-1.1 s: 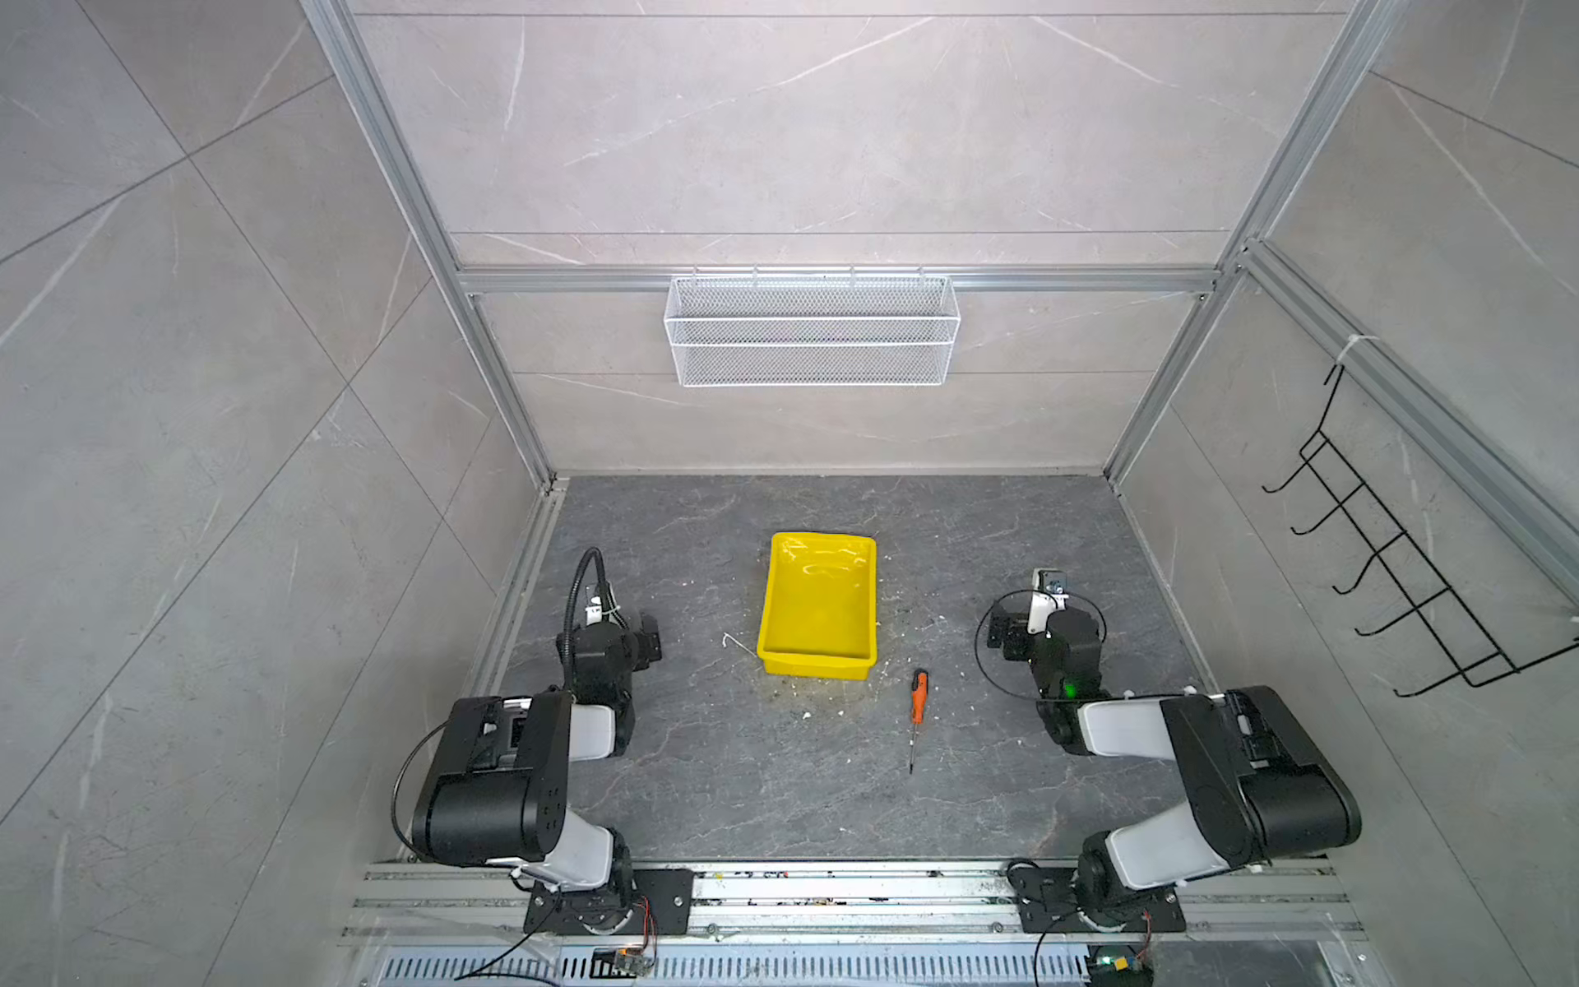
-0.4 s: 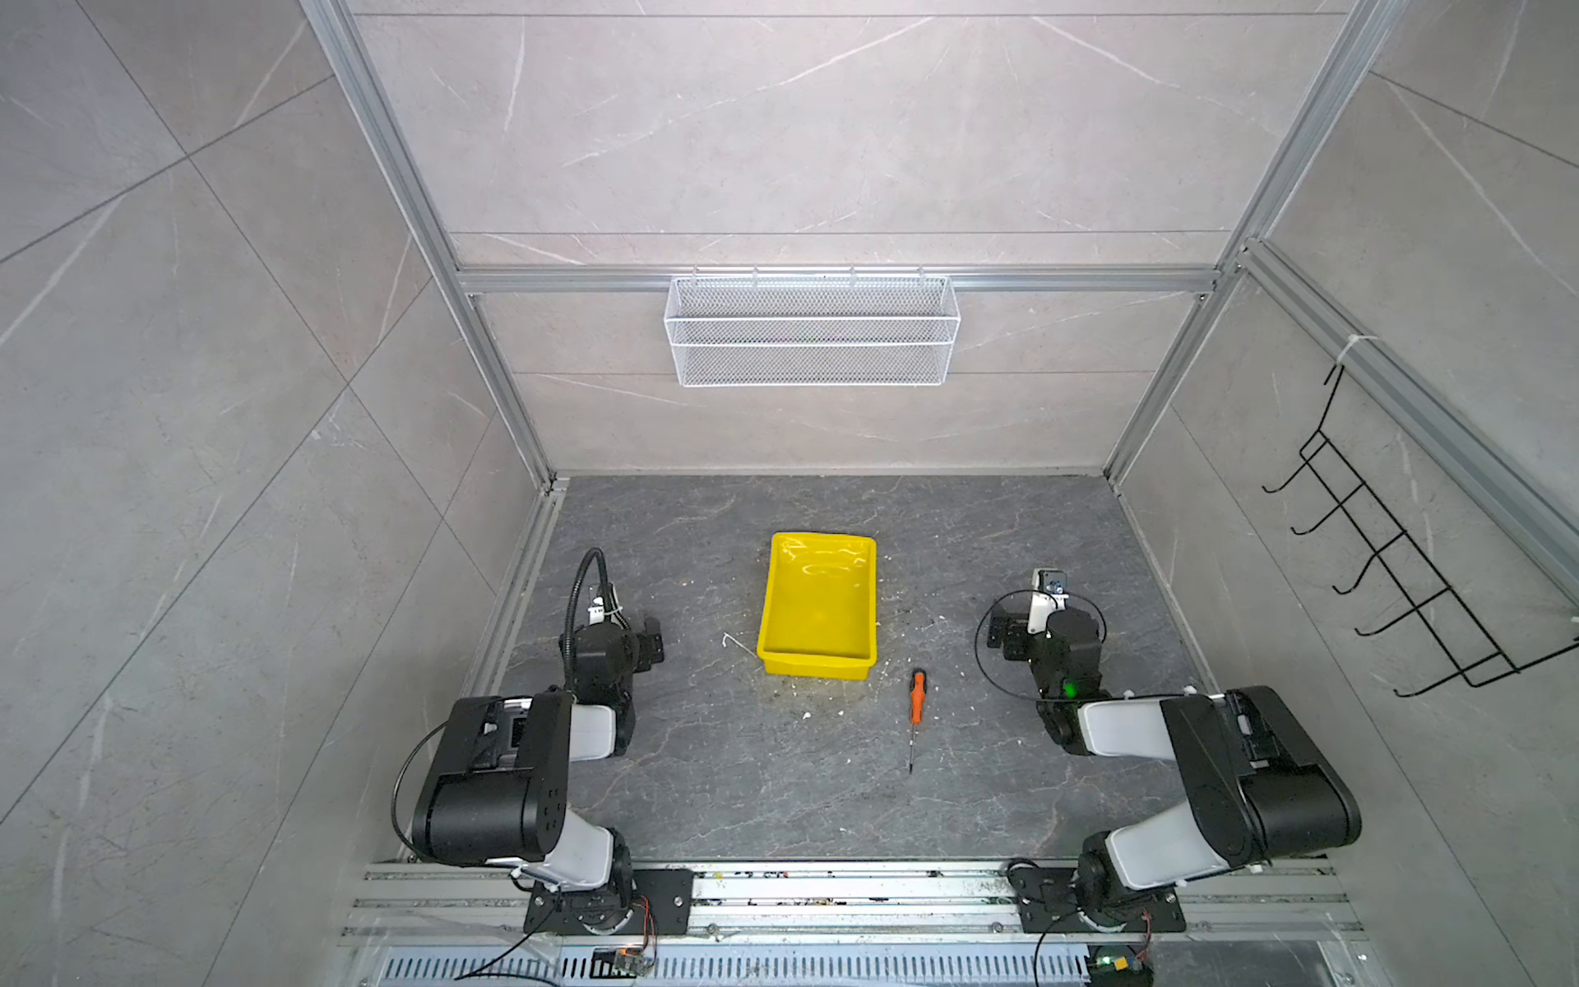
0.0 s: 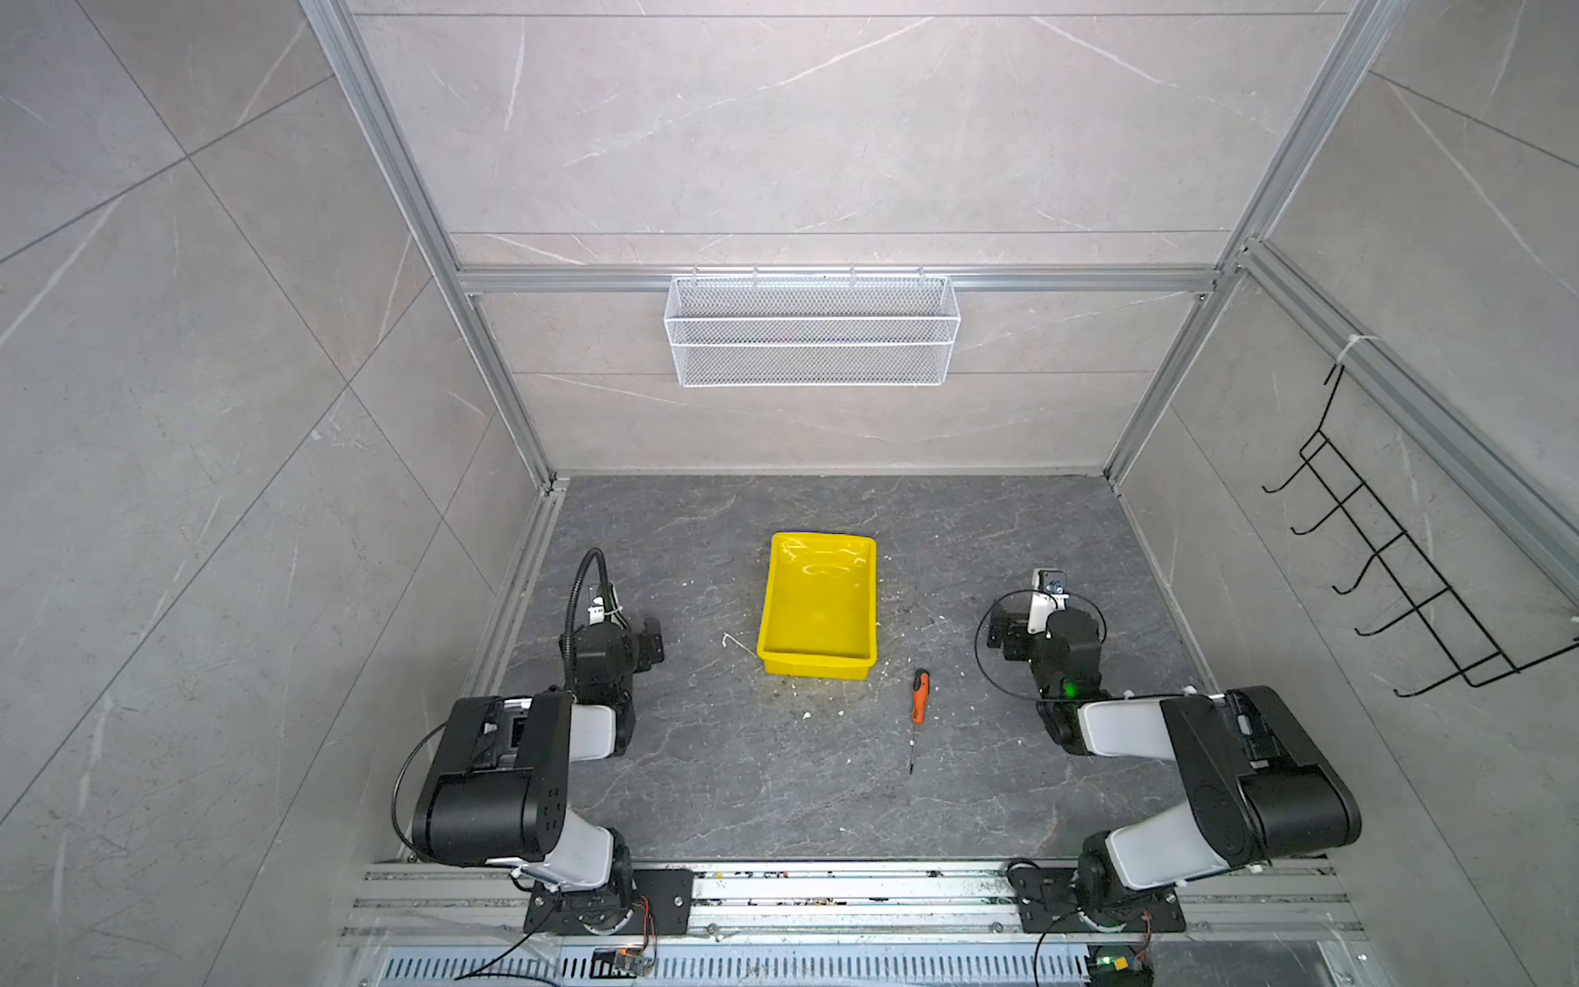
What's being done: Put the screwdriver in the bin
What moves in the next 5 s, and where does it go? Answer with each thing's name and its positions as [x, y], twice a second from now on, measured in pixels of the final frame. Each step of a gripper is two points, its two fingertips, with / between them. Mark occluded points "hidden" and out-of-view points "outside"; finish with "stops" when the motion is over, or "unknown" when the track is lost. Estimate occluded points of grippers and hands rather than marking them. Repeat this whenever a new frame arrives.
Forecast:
orange-handled screwdriver: [918, 711] [918, 711] [918, 711] [918, 711] [918, 711] [918, 711] [918, 711] [914, 711] [925, 701] [889, 641] [811, 601]
left gripper: [639, 619]/[654, 617] [646, 631]/[663, 628] [637, 601]/[653, 598] [641, 651]/[661, 663] [639, 664]/[664, 698] [635, 679]/[659, 713] stops
right gripper: [992, 642]/[997, 609] [985, 653]/[990, 612] [984, 652]/[988, 603] [1018, 635]/[1031, 584] [1037, 638]/[1054, 596] [954, 699]/[962, 676] [909, 701]/[934, 689] [901, 701]/[926, 695] [908, 687]/[931, 682] [874, 633]/[894, 626] [798, 588]/[820, 584]

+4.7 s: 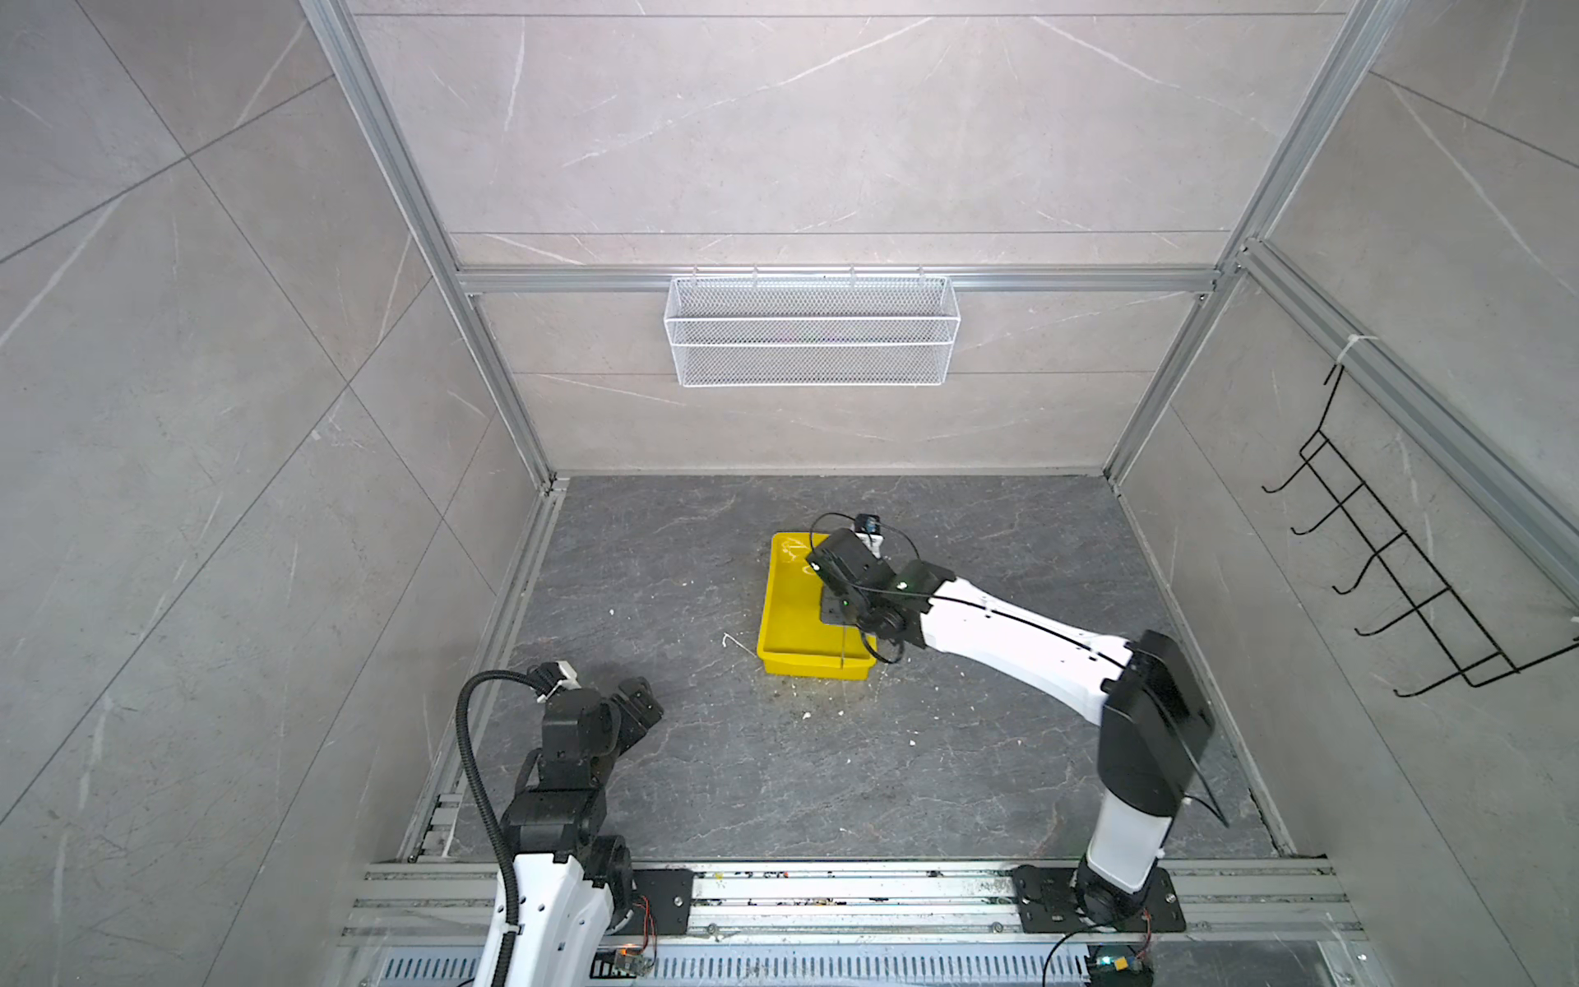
orange-handled screwdriver: [844, 617] [789, 590] [787, 595] [789, 595] [809, 609] [829, 624] [833, 636] stops
left gripper: [636, 679]/[661, 713] [636, 679]/[661, 713] [636, 679]/[661, 713] [634, 676]/[659, 711] [634, 677]/[660, 712] [634, 679]/[661, 713] [636, 677]/[663, 712] [636, 675]/[664, 709] [636, 673]/[665, 707] [636, 667]/[666, 701] [624, 634]/[654, 663]
right gripper: [829, 607]/[851, 602] [777, 575]/[799, 572] [775, 580]/[799, 577] [775, 582]/[802, 580] [815, 582]/[831, 559] [856, 582]/[861, 538] [954, 638]/[953, 598] [980, 657]/[976, 621] [985, 654]/[986, 617] stops

